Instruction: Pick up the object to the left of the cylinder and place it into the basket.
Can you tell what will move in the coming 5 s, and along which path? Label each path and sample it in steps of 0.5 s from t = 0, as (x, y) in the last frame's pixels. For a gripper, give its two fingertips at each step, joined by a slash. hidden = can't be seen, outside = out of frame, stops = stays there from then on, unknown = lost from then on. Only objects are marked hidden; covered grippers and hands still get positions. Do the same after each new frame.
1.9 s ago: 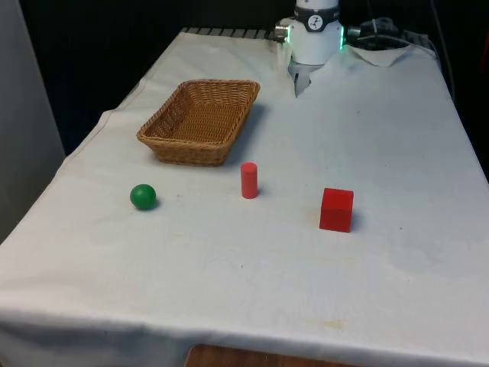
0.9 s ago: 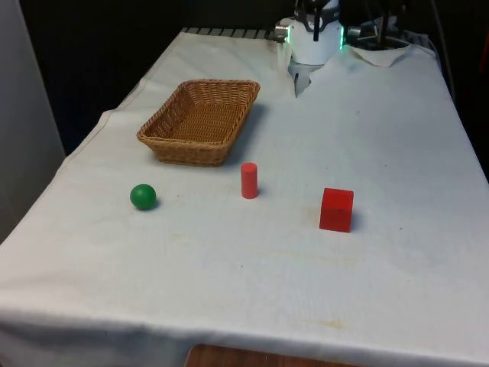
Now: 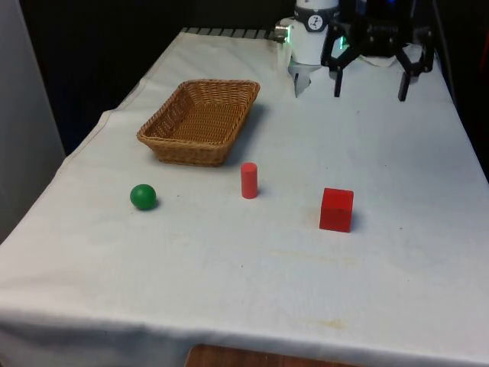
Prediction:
red cube: (336, 210) (336, 210) (336, 210) (336, 210) (334, 210) (331, 210) (329, 208) (325, 193) (317, 169) (303, 153) (285, 139)
black two-finger gripper: (336, 96)/(402, 100) (340, 121)/(403, 127) (335, 152)/(397, 160) (321, 173)/(381, 181) (314, 191)/(366, 198) (311, 208)/(352, 215) (310, 213)/(346, 220) (307, 198)/(341, 204) (298, 175)/(333, 181) (285, 159)/(319, 164) (269, 144)/(301, 149)

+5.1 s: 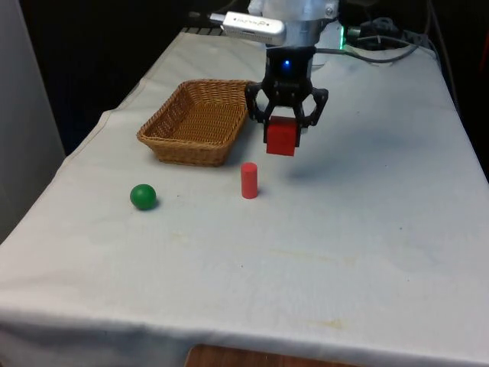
red cube: (281, 136) (273, 116) (263, 91) (253, 82) (241, 79) (225, 79) (206, 84) (192, 92) (194, 96) (195, 100) (194, 106)
black two-finger gripper: (265, 141)/(297, 146) (257, 123)/(290, 126) (248, 99)/(279, 100) (239, 90)/(269, 89) (227, 87)/(256, 86) (211, 86)/(240, 87) (193, 89)/(221, 92) (179, 96)/(207, 101) (180, 100)/(208, 105) (181, 105)/(209, 109) (181, 111)/(209, 114)

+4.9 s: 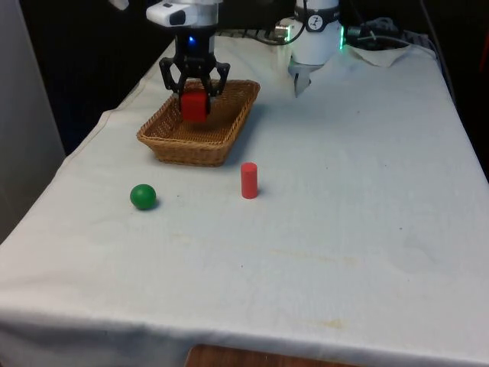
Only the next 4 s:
red cube: (194, 106) (196, 109) (199, 112) (202, 117) stops
black two-finger gripper: (180, 110)/(209, 114) (182, 113)/(211, 116) (185, 118)/(213, 119) (179, 115)/(220, 116) (176, 109)/(222, 110) (175, 104)/(222, 103) (177, 102)/(226, 100) (187, 102)/(236, 100) (201, 103)/(249, 99)

